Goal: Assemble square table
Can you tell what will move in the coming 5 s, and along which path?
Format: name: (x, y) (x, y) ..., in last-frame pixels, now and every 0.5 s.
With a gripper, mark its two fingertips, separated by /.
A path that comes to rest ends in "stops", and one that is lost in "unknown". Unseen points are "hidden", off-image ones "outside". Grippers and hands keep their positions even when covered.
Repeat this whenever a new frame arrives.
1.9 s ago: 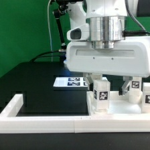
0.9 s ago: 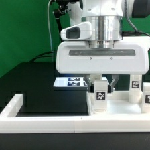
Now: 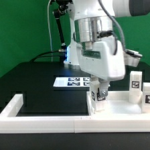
white table leg with markers: (99, 97) (100, 97) (101, 97) (101, 97) (101, 97) (101, 97) (102, 98) (101, 98) stops
gripper: (98, 93)/(103, 95) (100, 93)/(102, 96) (94, 92)/(111, 97) (90, 92)/(117, 93) (97, 92)/(108, 94) (101, 92)/(105, 95) (106, 93)/(103, 95) (105, 92)/(105, 96) (99, 92)/(112, 96) (92, 92)/(117, 94) (96, 93)/(111, 95)

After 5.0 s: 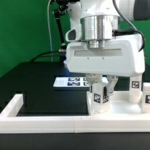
gripper: (96, 93)/(111, 95) (101, 93)/(103, 96) (103, 94)/(101, 96) (100, 92)/(115, 95) (93, 93)/(119, 95) (96, 94)/(113, 95) (98, 93)/(102, 96) (104, 94)/(101, 96) (105, 93)/(104, 97) (100, 91)/(115, 95) (94, 91)/(121, 94)

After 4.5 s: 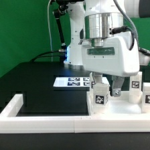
gripper: (100, 91)/(115, 95) (94, 91)/(121, 94) (95, 92)/(110, 95) (96, 92)/(107, 95) (104, 92)/(101, 96) (106, 92)/(98, 96) (108, 93)/(97, 96) (108, 92)/(98, 96) (104, 90)/(106, 95) (94, 90)/(112, 94) (90, 90)/(117, 94)

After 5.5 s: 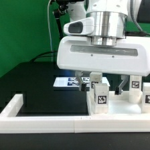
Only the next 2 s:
gripper: (86, 91)/(115, 94) (92, 92)/(121, 94) (96, 92)/(108, 93) (95, 91)/(107, 94) (94, 90)/(106, 92)

